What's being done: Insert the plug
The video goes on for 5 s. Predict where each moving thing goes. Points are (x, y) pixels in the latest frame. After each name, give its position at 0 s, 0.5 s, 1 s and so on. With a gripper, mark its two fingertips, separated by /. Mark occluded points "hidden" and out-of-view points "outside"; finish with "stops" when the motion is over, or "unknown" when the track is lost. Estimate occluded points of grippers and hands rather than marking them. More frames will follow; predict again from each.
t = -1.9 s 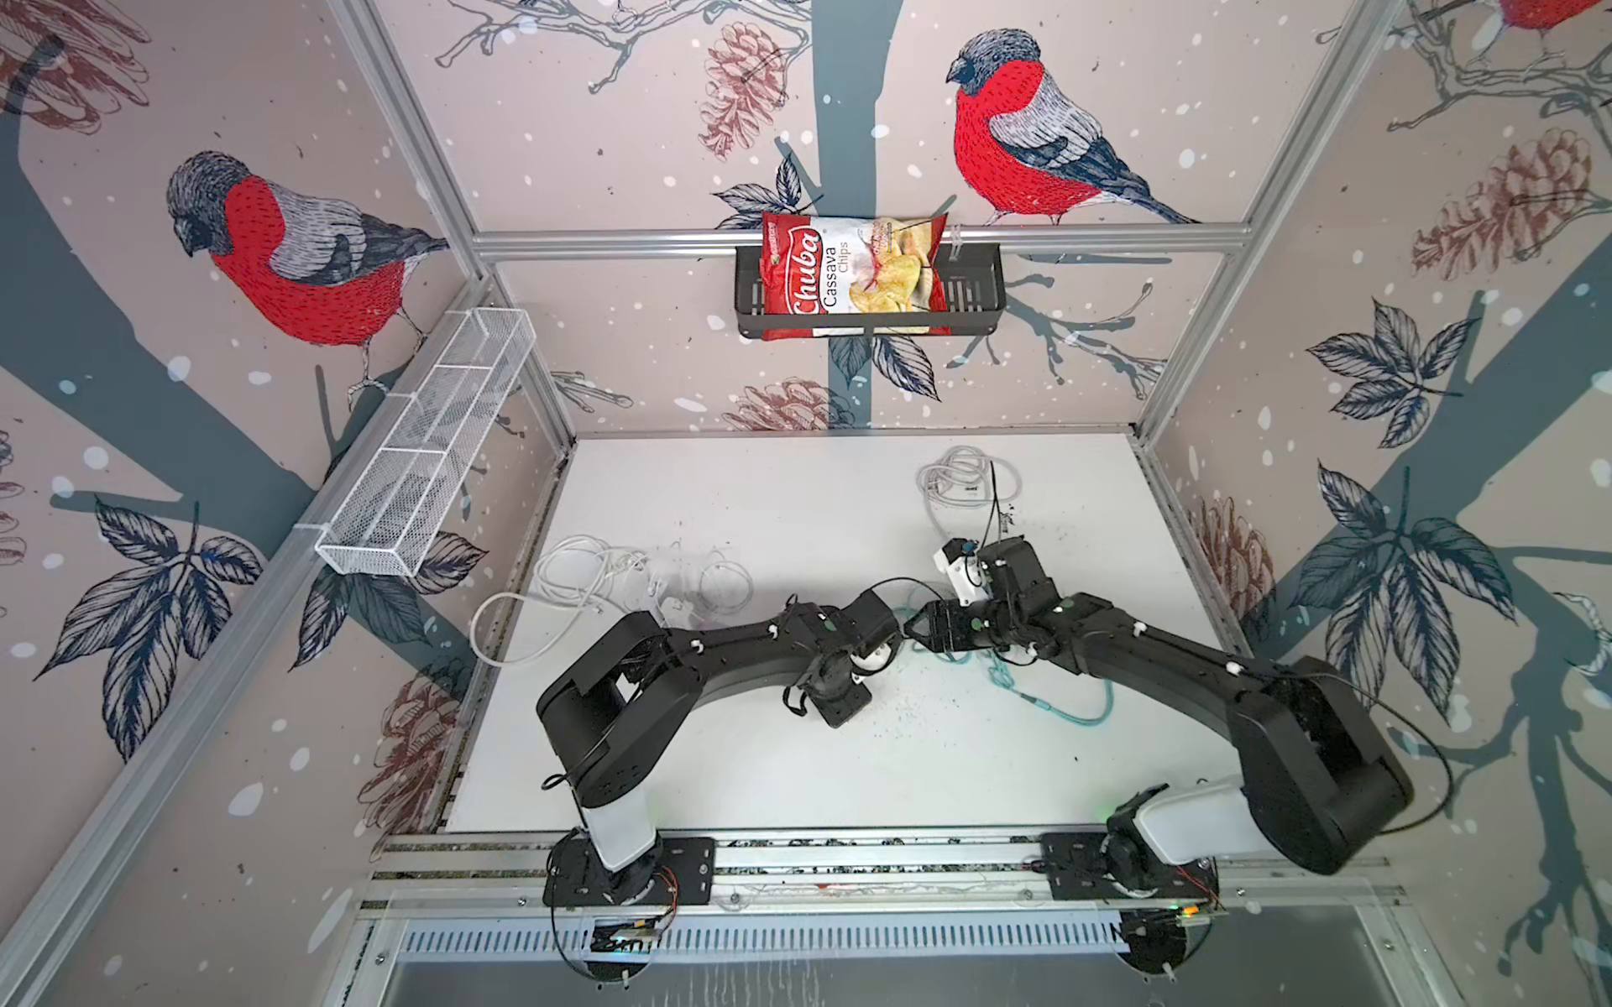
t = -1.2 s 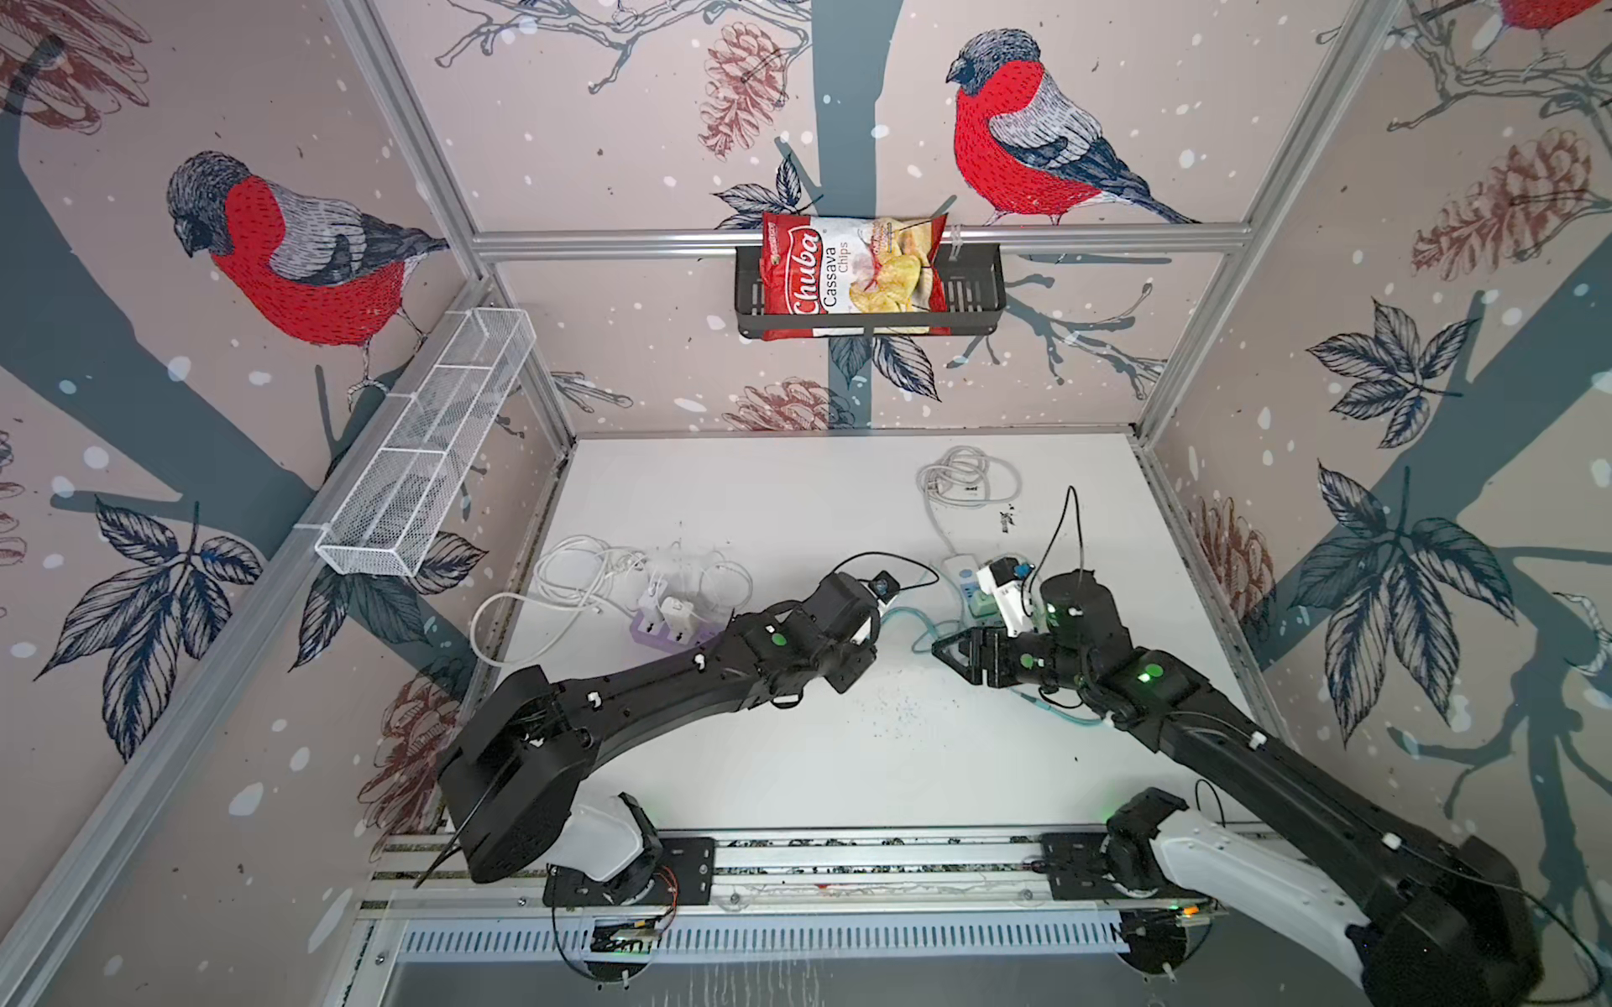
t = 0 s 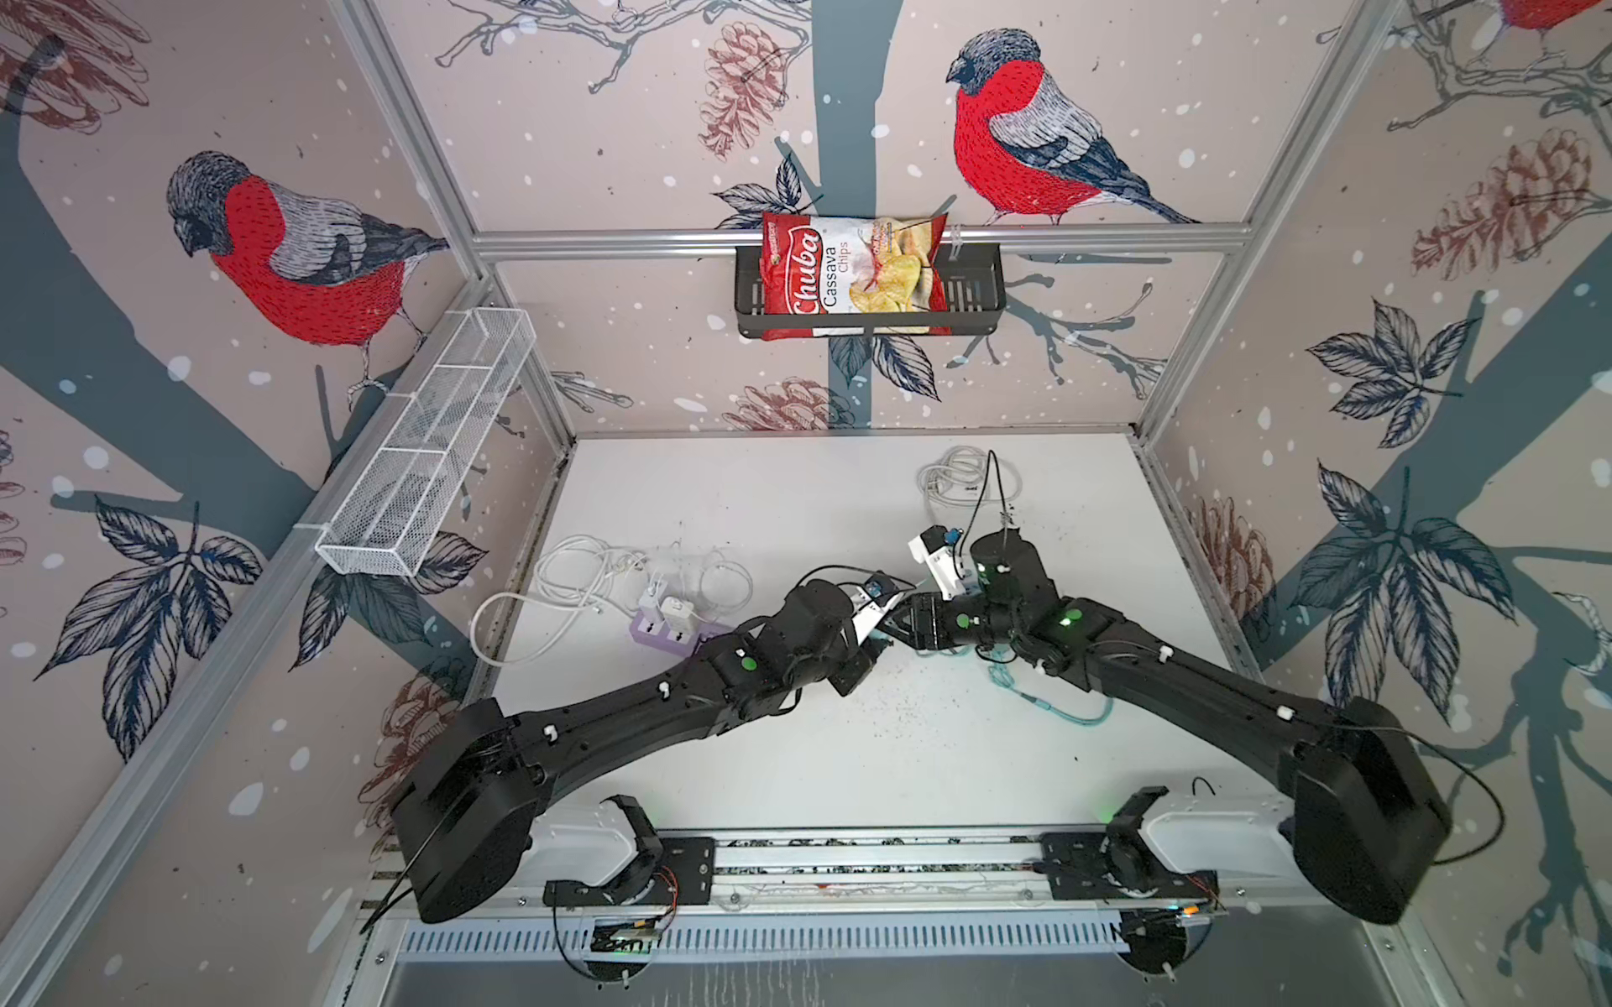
teal plug: (907, 622) (907, 582) (907, 542) (967, 423) (1009, 471) (1015, 602) (985, 655) (972, 655) (984, 651) (1006, 641) (1023, 626)
coiled white cord: (965, 483) (965, 483) (965, 483) (965, 483) (965, 483) (965, 483) (970, 483) (970, 483) (966, 486) (951, 502) (935, 526)
light green cable: (1010, 607) (1010, 607) (1010, 607) (1010, 607) (1010, 607) (1010, 607) (1010, 607) (1010, 602) (1009, 592) (1011, 581) (1016, 571)
robot's left gripper: (865, 621)/(885, 643) (866, 622)/(886, 645) (864, 611)/(895, 648) (827, 590)/(880, 634) (825, 547)/(881, 577) (918, 502)/(954, 525) (938, 491)/(972, 510) (921, 507)/(954, 521) (913, 523)/(934, 532) (884, 562)/(901, 568) (907, 616)/(923, 622)
robot's right gripper: (875, 622)/(892, 621) (871, 629)/(882, 627) (884, 600)/(893, 599) (966, 421)/(977, 423) (1010, 459)/(1023, 463) (1004, 597)/(1017, 600) (982, 649)/(995, 653) (972, 649)/(986, 654) (982, 652)/(996, 658) (1009, 634)/(1023, 641) (1023, 620)/(1039, 626)

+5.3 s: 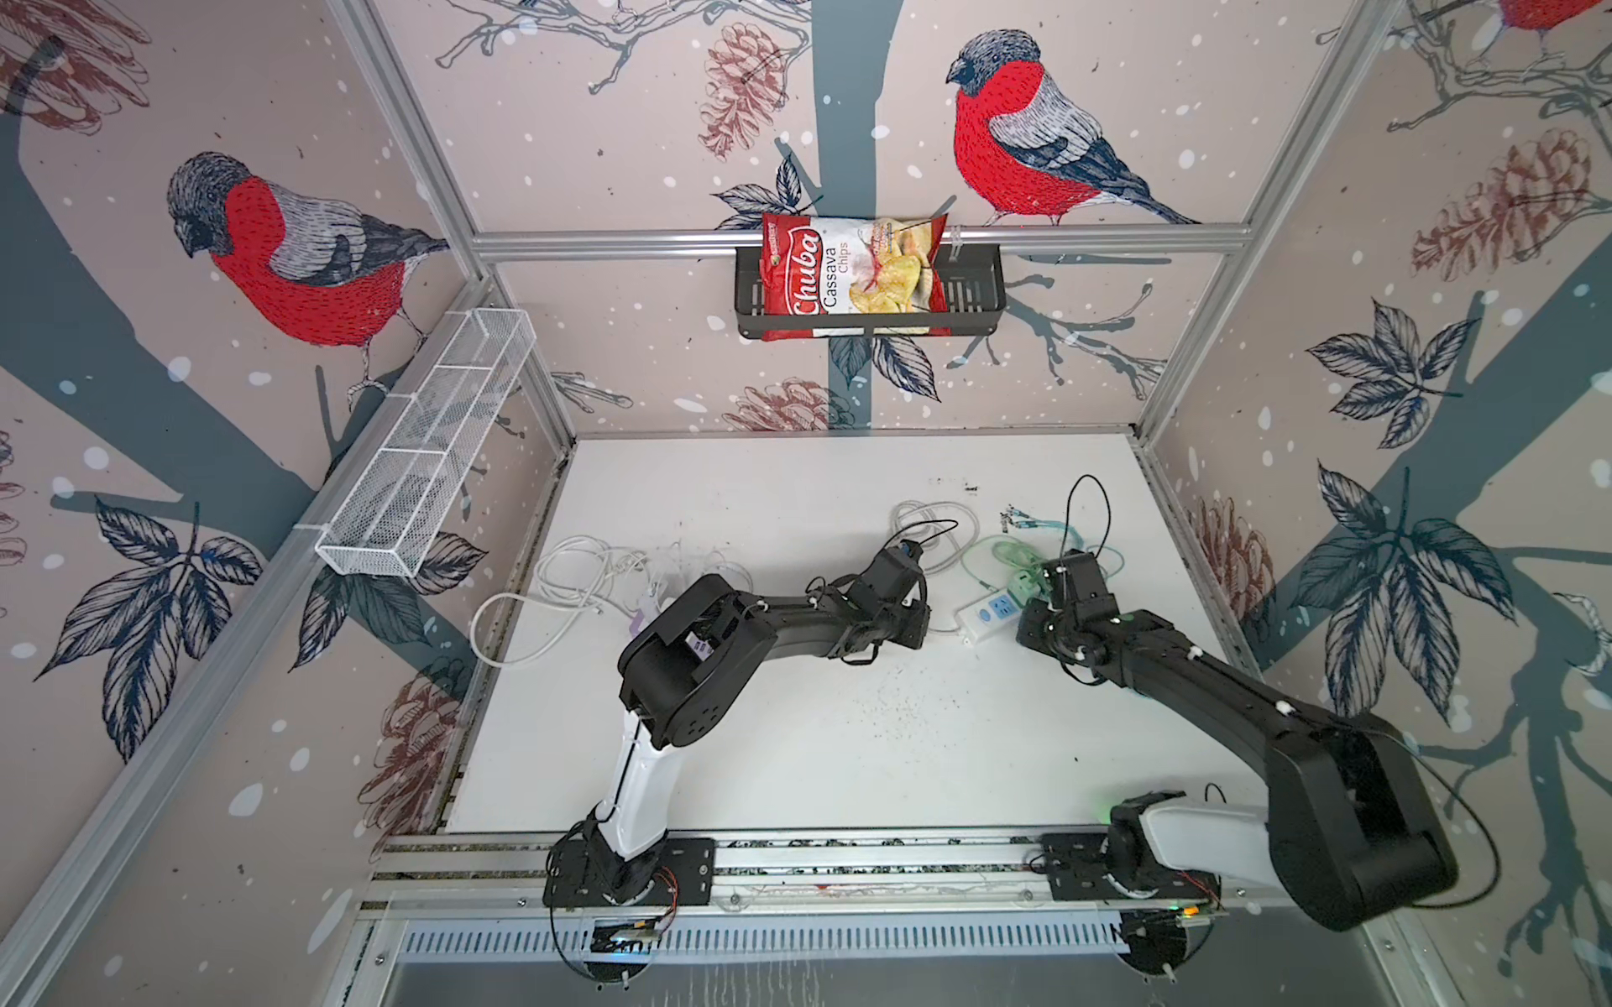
white power strip: (1000, 604) (1000, 604) (1000, 604) (1000, 604) (1000, 604) (999, 600) (1000, 600) (1011, 612) (1033, 635) (1048, 680) (1050, 703)
coiled white cord: (932, 536) (929, 536) (929, 536) (929, 536) (929, 536) (935, 529) (942, 536) (953, 581) (978, 629) (988, 671) (984, 687)
light green cable: (1017, 564) (1020, 564) (1020, 564) (1020, 564) (1020, 564) (1022, 565) (1023, 568) (1026, 572) (1029, 579) (1044, 616) (1053, 642)
robot's left gripper: (910, 623)/(925, 628) (901, 637)/(917, 642) (925, 647)/(940, 654) (965, 683)/(978, 693) (907, 608)/(924, 615) (879, 541)/(897, 548) (886, 548)/(894, 551) (895, 600)/(898, 601) (944, 672)/(947, 673) (944, 701)/(947, 703) (934, 703)/(943, 709)

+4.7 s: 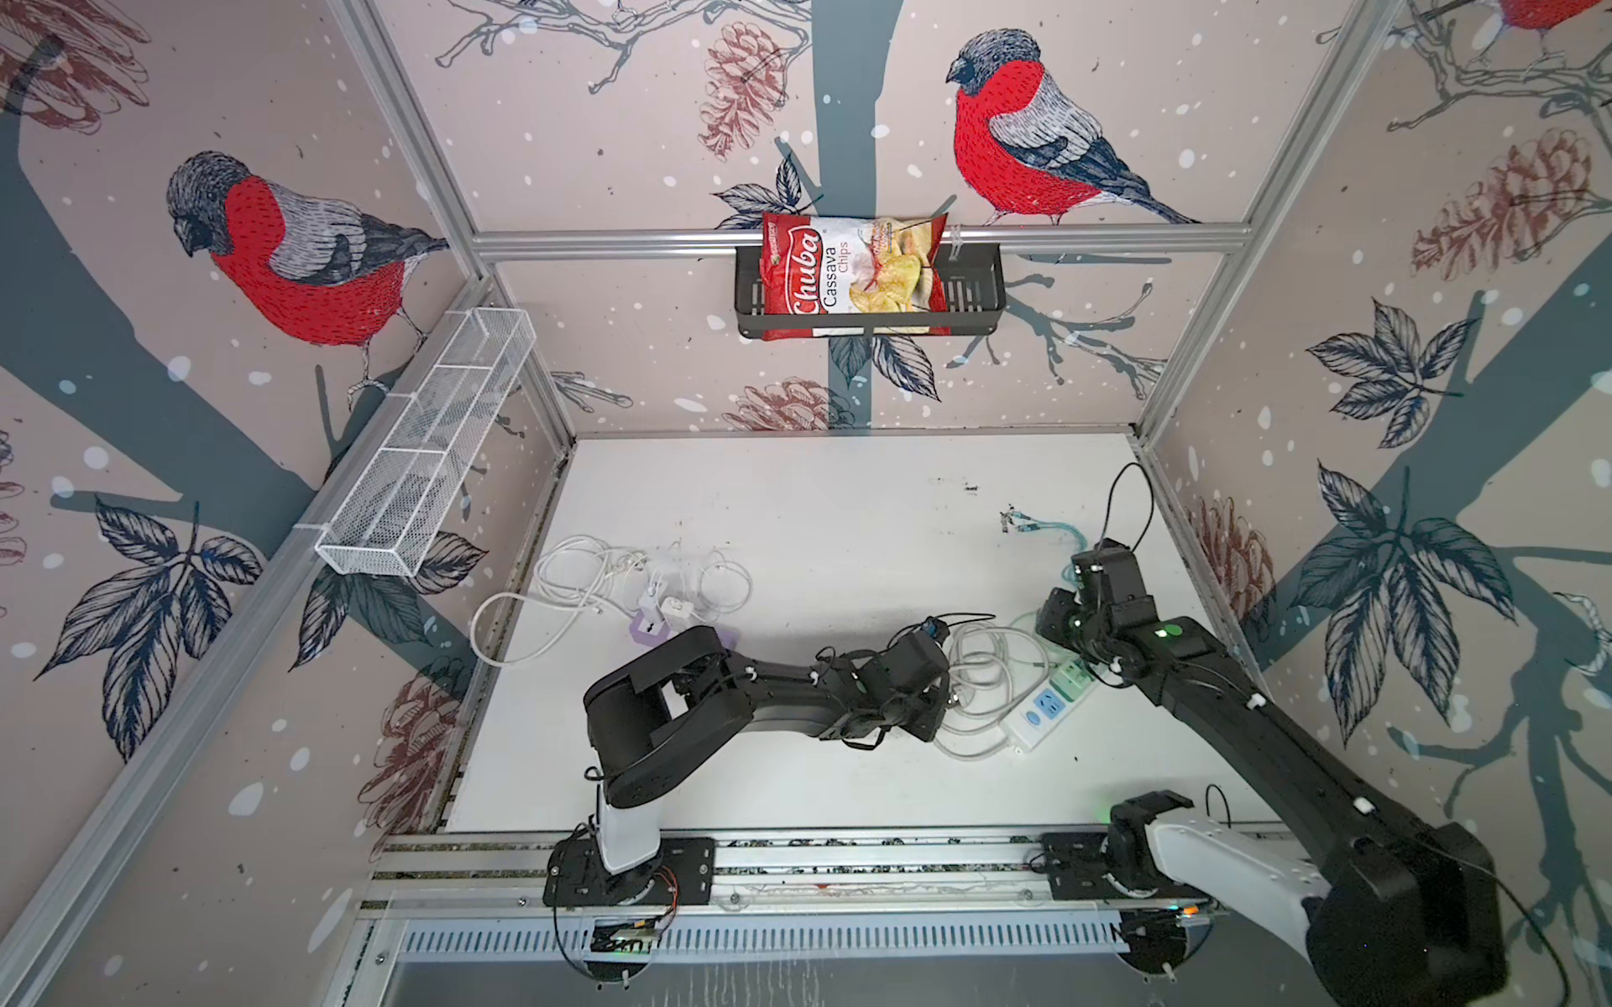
robot's left gripper: (935, 705)/(938, 707) (933, 701)/(946, 710) (939, 690)/(962, 706) (936, 667)/(958, 681) (916, 657)/(938, 671) (916, 654)/(938, 668) (910, 653)/(932, 666) (909, 653)/(930, 666) (906, 654)/(927, 666) (903, 649)/(924, 661) (866, 621)/(891, 632)
robot's right gripper: (1045, 612)/(1061, 619) (1033, 623)/(1048, 630) (1036, 639)/(1052, 647) (1045, 698)/(1062, 709) (1065, 706)/(1081, 719) (1063, 694)/(1079, 707) (1062, 694)/(1078, 706) (1062, 692)/(1078, 704) (1061, 692)/(1077, 705) (1059, 697)/(1075, 709) (1055, 681)/(1071, 691)

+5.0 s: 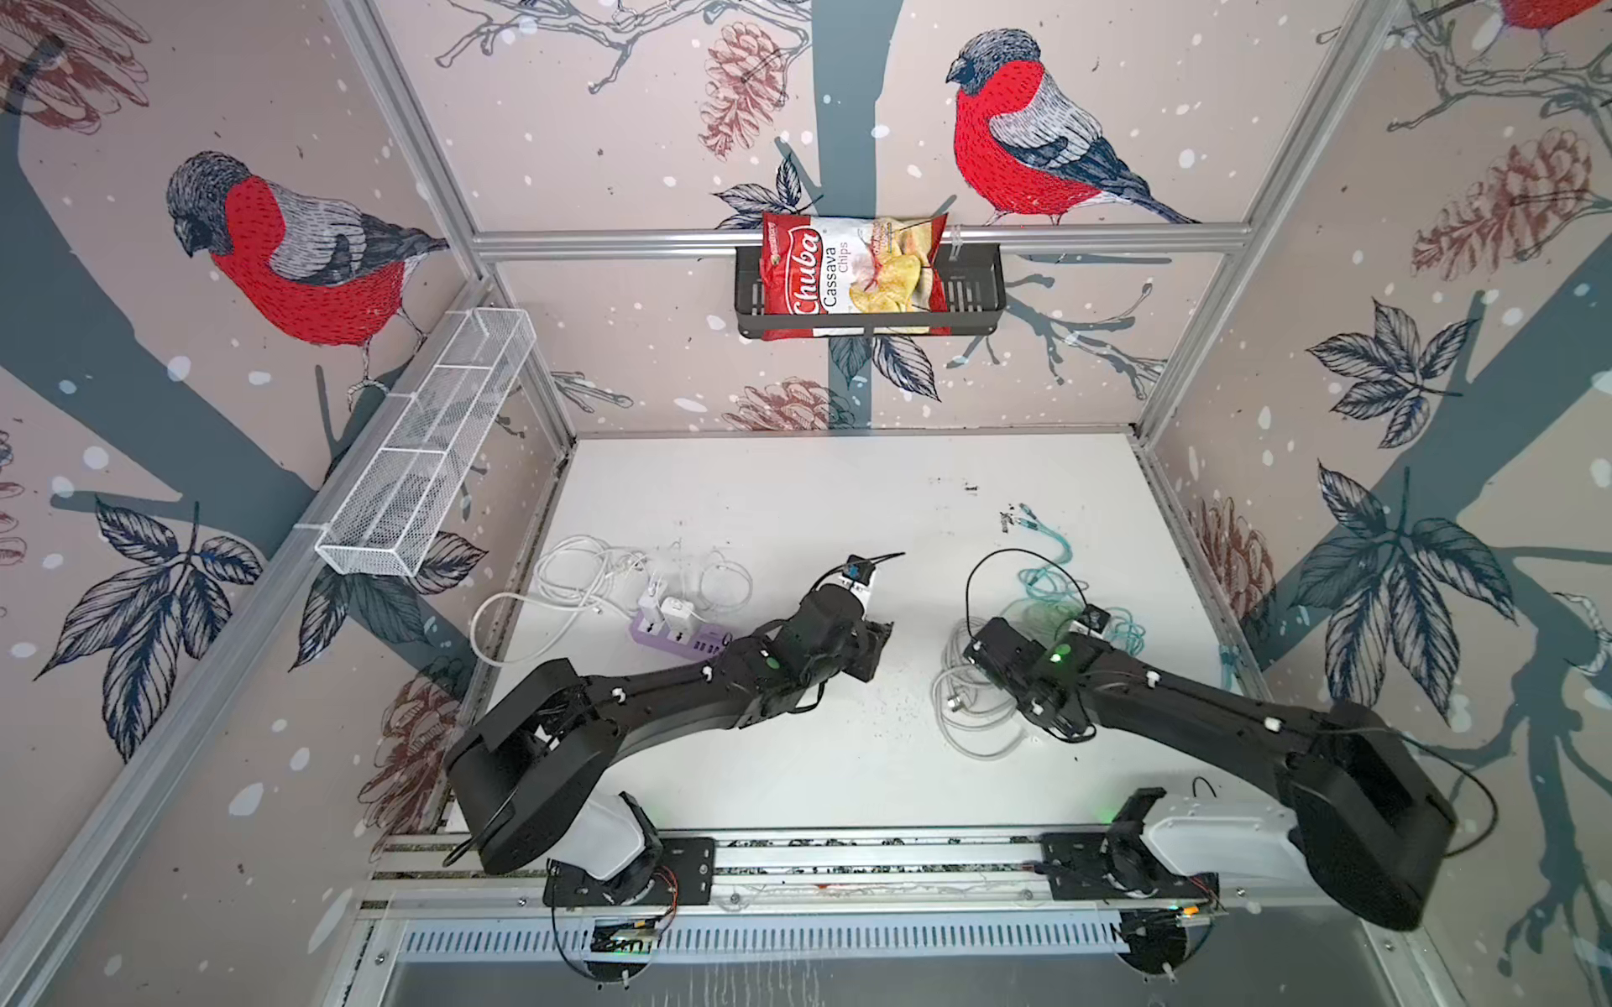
coiled white cord: (977, 690) (934, 639) (912, 604) stops
light green cable: (1045, 622) (1000, 566) (975, 539) (966, 538) stops
robot's left gripper: (866, 621)/(891, 632) (829, 605)/(856, 613) (806, 599)/(836, 606) (790, 598)/(821, 603) (708, 557)/(768, 555) (632, 525)/(702, 508) (595, 558)/(662, 541) (603, 583)/(667, 568) (611, 579)/(675, 566) (609, 597)/(673, 584) (609, 597)/(673, 584)
robot's right gripper: (1055, 681)/(1071, 691) (1001, 617)/(1017, 624) (977, 581)/(992, 588) (950, 583)/(983, 596) (963, 560)/(1025, 585) (1078, 475)/(1146, 513) (1069, 509)/(1137, 529) (1094, 561)/(1161, 586) (1073, 565)/(1137, 581) (1073, 567)/(1138, 583) (1083, 563)/(1150, 583)

